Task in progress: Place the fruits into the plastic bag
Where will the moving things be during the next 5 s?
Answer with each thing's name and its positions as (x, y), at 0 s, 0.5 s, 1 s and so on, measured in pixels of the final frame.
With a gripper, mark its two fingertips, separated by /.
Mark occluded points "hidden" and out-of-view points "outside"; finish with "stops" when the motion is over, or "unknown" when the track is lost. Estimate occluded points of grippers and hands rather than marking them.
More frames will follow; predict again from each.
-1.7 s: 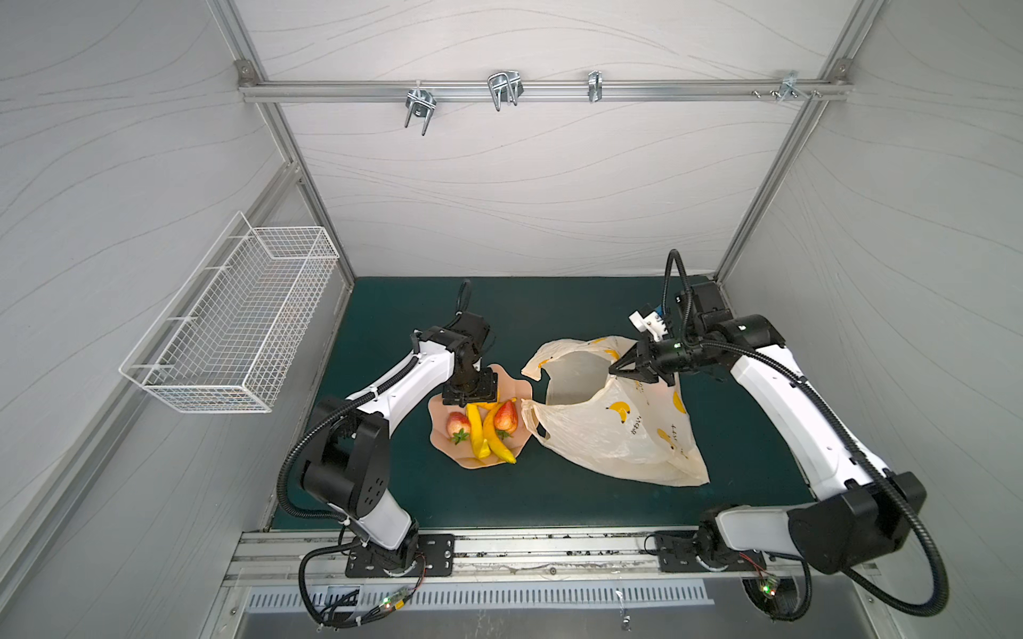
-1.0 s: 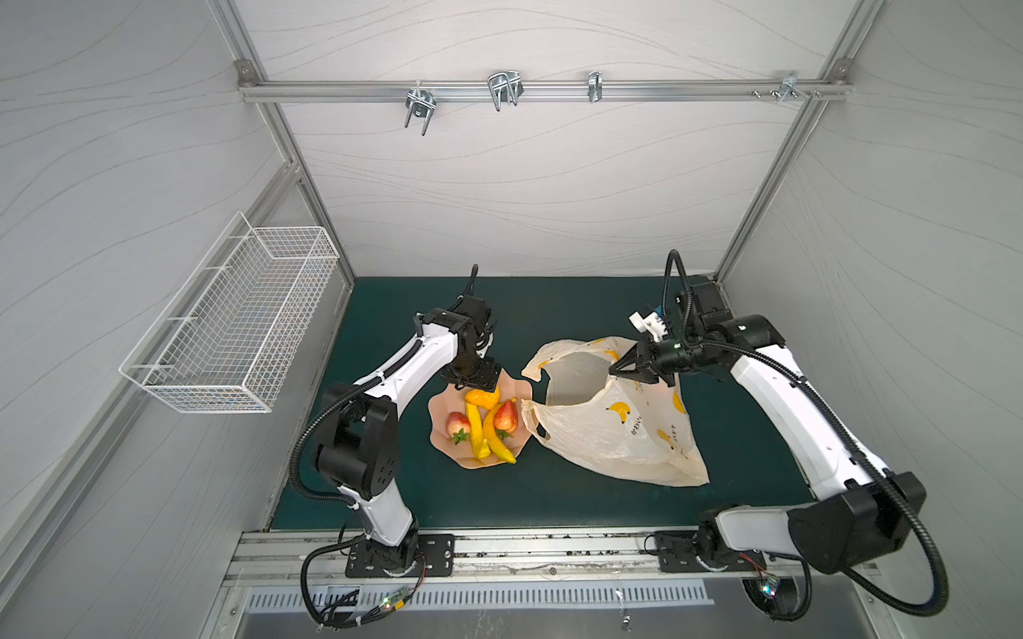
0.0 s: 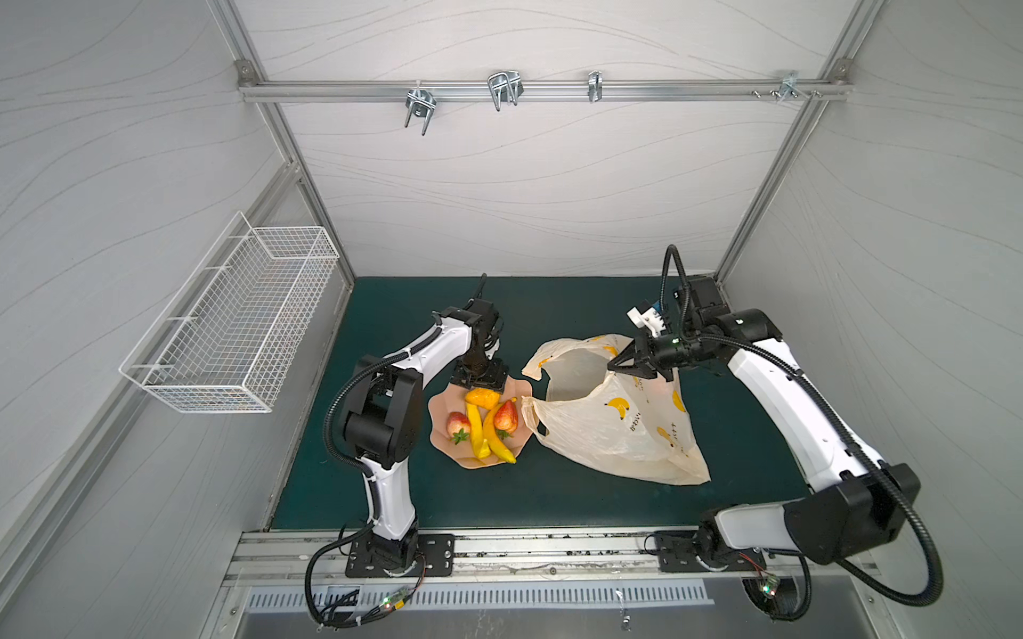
orange-yellow fruit: (481, 398) (480, 387) (480, 376) (491, 372) (526, 395) (537, 415) (537, 412) (539, 408) (550, 405) (561, 404) hidden
robot's left gripper: (471, 387)/(502, 392) (475, 390)/(496, 393) (475, 368)/(495, 370) (489, 354)/(509, 359) (523, 380)/(538, 392) (540, 399)/(553, 415) (544, 398)/(557, 412) (540, 386)/(554, 400) (564, 393)/(578, 406) (582, 393)/(597, 402) (590, 404)/(611, 410)

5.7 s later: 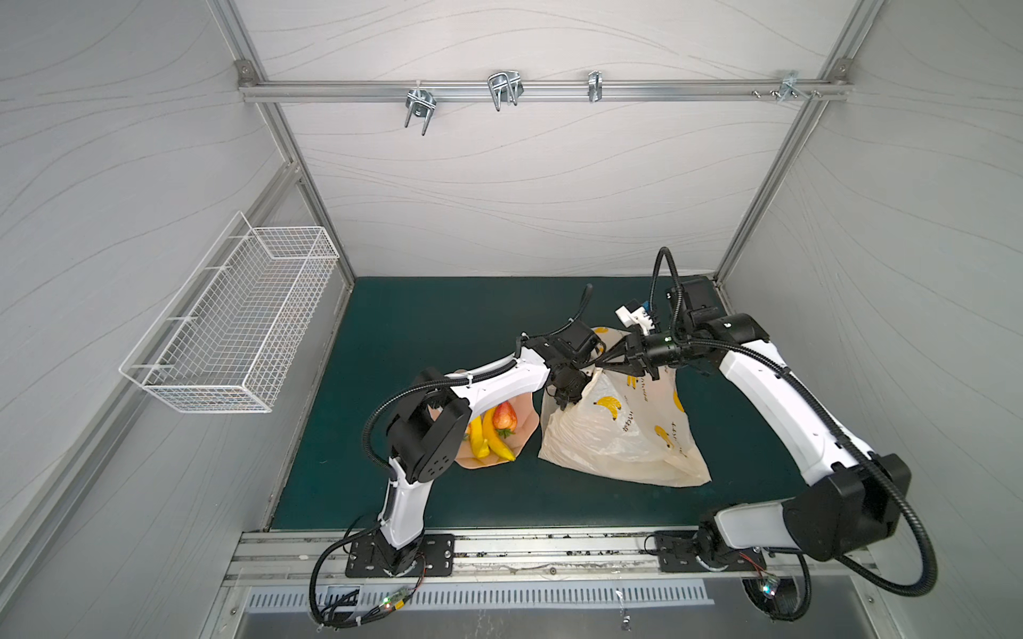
robot's left gripper: (586, 404)/(616, 407) (557, 390)/(587, 389) (528, 389)/(558, 388) (494, 395)/(527, 392) (490, 401)/(522, 398) (490, 414)/(519, 410) (494, 420)/(520, 415) (496, 419)/(516, 416) (495, 418)/(510, 416) (492, 376)/(506, 376) (486, 382)/(515, 385)

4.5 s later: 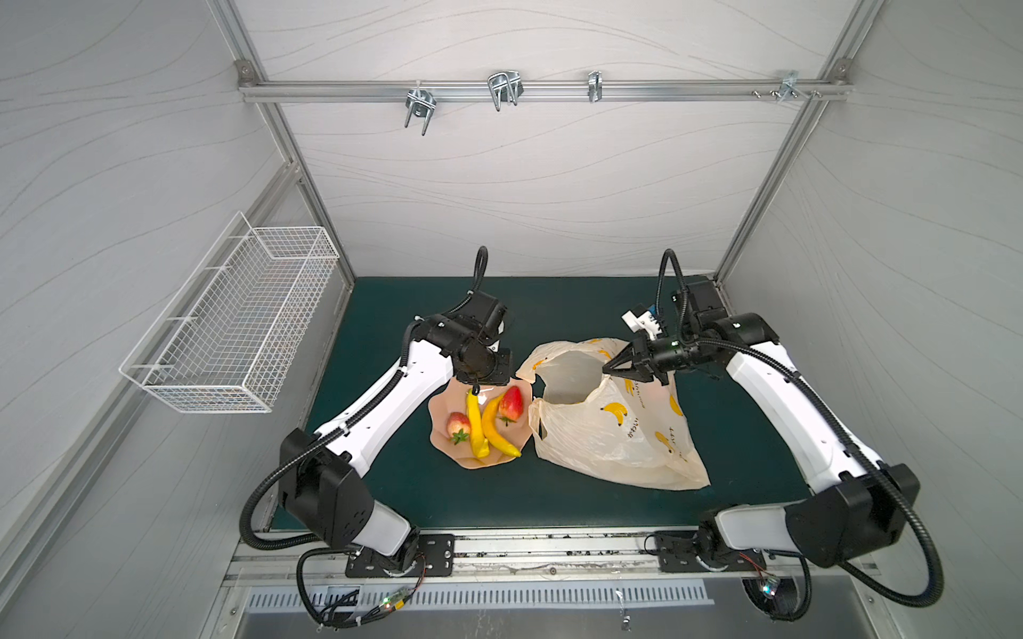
robot's left gripper: (492, 376)/(506, 376) (486, 382)/(515, 385) (488, 412)/(520, 416) (494, 415)/(523, 421) (498, 407)/(524, 413) (501, 408)/(519, 412) (499, 393)/(516, 396) (492, 374)/(509, 379) (520, 373)/(533, 385) (532, 391)/(543, 405) (548, 386)/(557, 400)

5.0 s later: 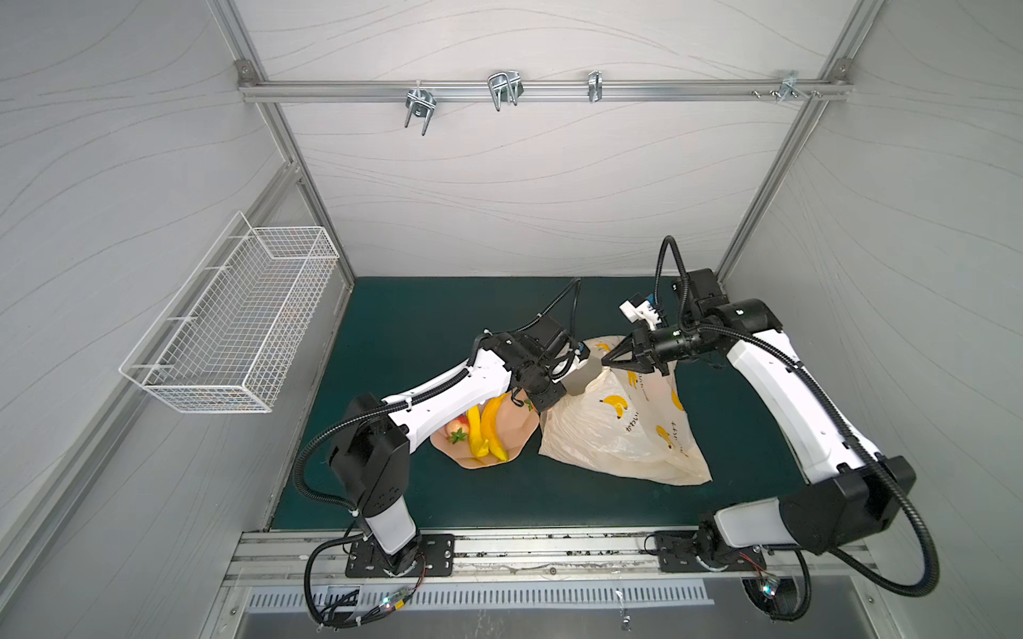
robot's left gripper: (548, 386)/(557, 400) (562, 385)/(572, 398) (582, 391)/(595, 398) (595, 399)/(609, 403) (590, 414)/(610, 416) (587, 422)/(614, 422) (578, 411)/(612, 408) (553, 409)/(586, 404) (521, 409)/(557, 406) (491, 398)/(528, 393) (450, 409)/(486, 402)

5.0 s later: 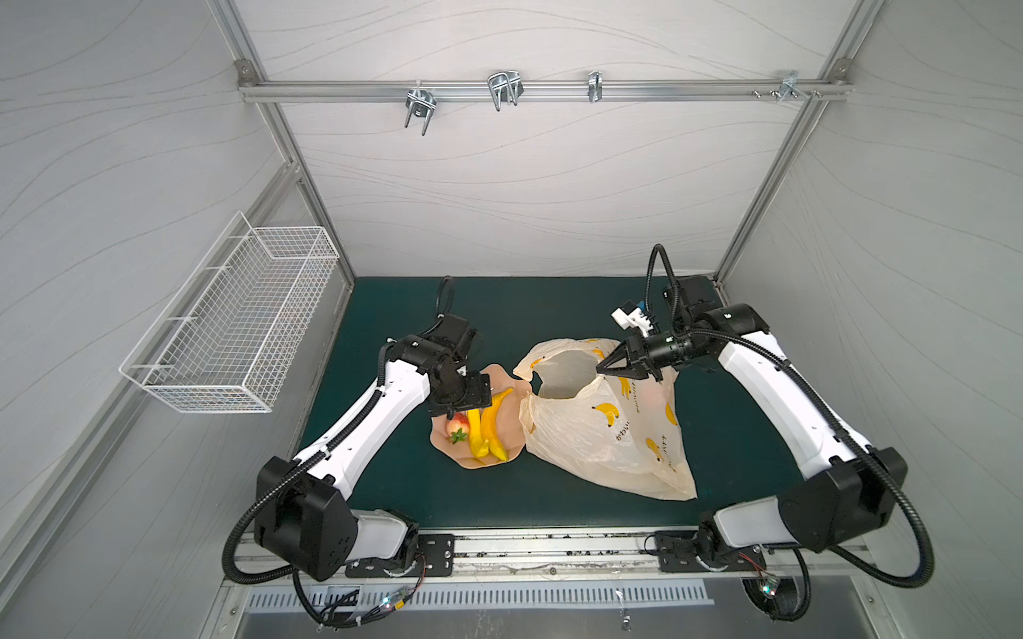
red strawberry: (457, 427) (457, 427) (457, 427) (457, 427) (458, 418) (459, 395) (467, 377) (516, 375) (550, 385) hidden hidden
robot's left gripper: (450, 409)/(486, 402) (441, 423)/(472, 414) (444, 423)/(472, 414) (445, 429)/(471, 421) (450, 429)/(470, 423) (451, 413)/(468, 408) (454, 376)/(471, 374) (512, 368)/(527, 379) (540, 382)/(550, 399) (551, 389)/(561, 405) (581, 388)/(592, 400)

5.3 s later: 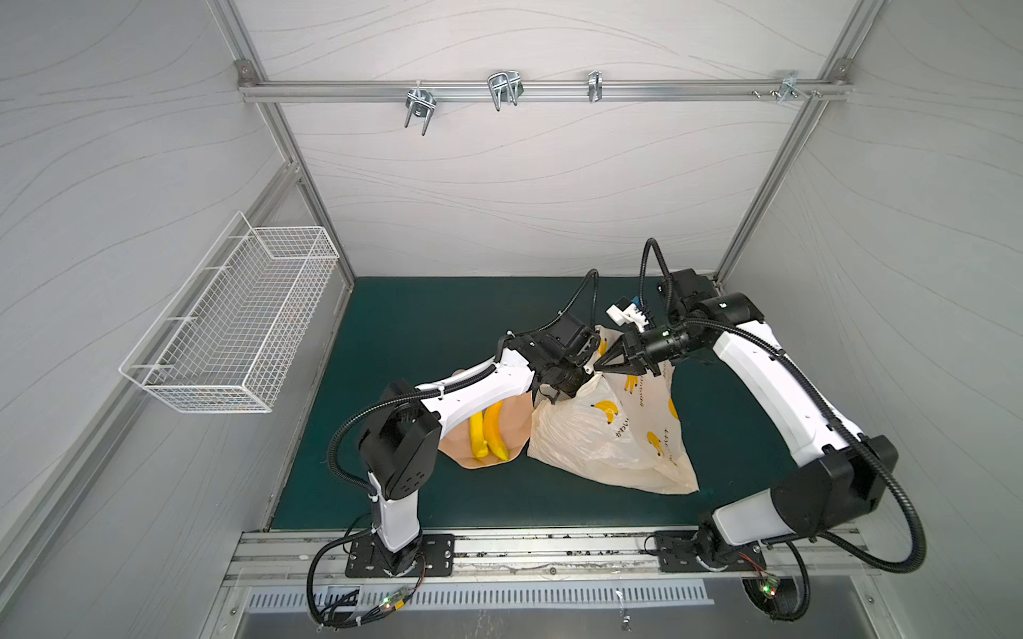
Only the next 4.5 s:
robot's left gripper: (598, 392)/(612, 402) (605, 409)/(629, 417) (599, 412)/(630, 421) (574, 402)/(604, 408) (551, 392)/(580, 395) (530, 388)/(560, 387) (490, 371)/(521, 361) (471, 403)/(504, 394) (460, 424)/(488, 417) (461, 425)/(485, 419)

